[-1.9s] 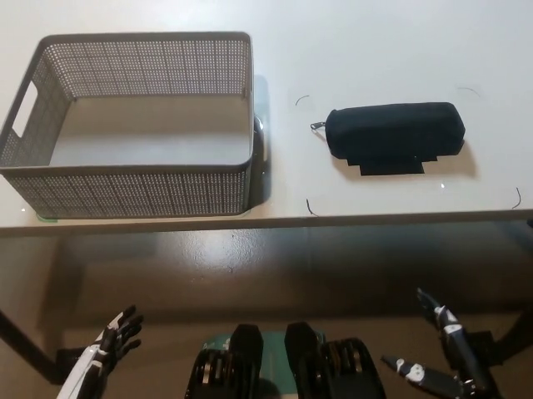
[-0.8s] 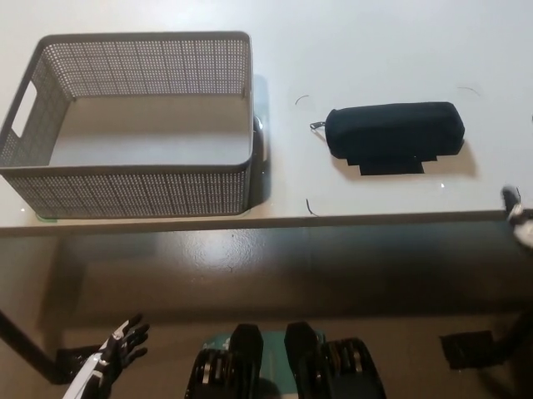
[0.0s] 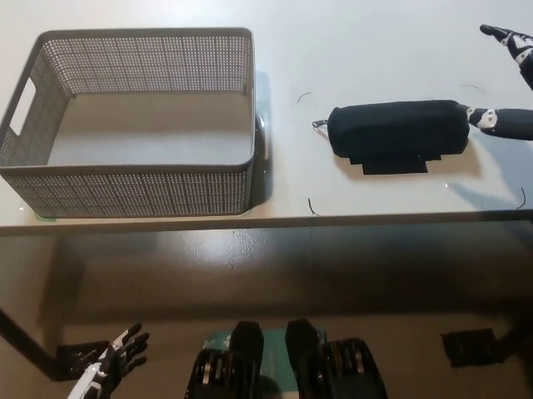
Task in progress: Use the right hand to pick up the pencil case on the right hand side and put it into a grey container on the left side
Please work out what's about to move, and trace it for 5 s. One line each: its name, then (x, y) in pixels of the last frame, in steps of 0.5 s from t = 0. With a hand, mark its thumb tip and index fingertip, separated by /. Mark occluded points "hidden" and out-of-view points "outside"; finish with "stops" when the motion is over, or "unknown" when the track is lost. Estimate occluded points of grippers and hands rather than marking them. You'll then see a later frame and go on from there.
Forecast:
black pencil case: (396, 131) (396, 131) (396, 131) (396, 131) (396, 131) (396, 131) (394, 131) (393, 131) (390, 131) (391, 127) (388, 110)
left hand: (113, 347)/(140, 324) (115, 349)/(142, 325) (115, 349)/(142, 325) (116, 348)/(144, 324) (117, 347)/(145, 323) (117, 347)/(145, 323) (118, 339)/(147, 317) (120, 332)/(148, 309) (121, 326)/(150, 302) stops
right hand: (451, 106)/(481, 27) (423, 109)/(441, 39) (361, 102)/(374, 38) (354, 123)/(366, 62) (366, 129)/(376, 69) (374, 146)/(383, 91) (367, 157)/(378, 103) (361, 159)/(373, 107) (357, 155)/(368, 107) (358, 144)/(371, 103) (357, 113)/(374, 79)

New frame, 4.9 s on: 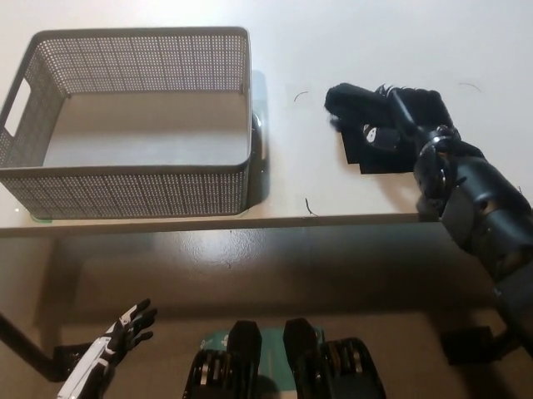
black pencil case: (390, 121) (381, 65) (293, 25) (179, 10) (107, 40) (148, 101) (159, 115) stops
left hand: (120, 324)/(149, 299) (120, 324)/(149, 300) (119, 327)/(148, 303) (124, 330)/(153, 308) (141, 330)/(171, 308) (146, 324)/(176, 303) (144, 321)/(174, 300) (144, 321)/(174, 300) (143, 322)/(173, 301) (142, 325)/(172, 305) (139, 329)/(169, 309)
right hand: (359, 126)/(376, 94) (350, 61)/(366, 22) (263, 4)/(287, 0) (129, 0)/(158, 0) (68, 31)/(96, 0) (90, 55)/(112, 0) (92, 67)/(119, 0) (156, 76)/(191, 0) (286, 106)/(329, 22) (371, 177)/(426, 100) (431, 257)/(492, 194)

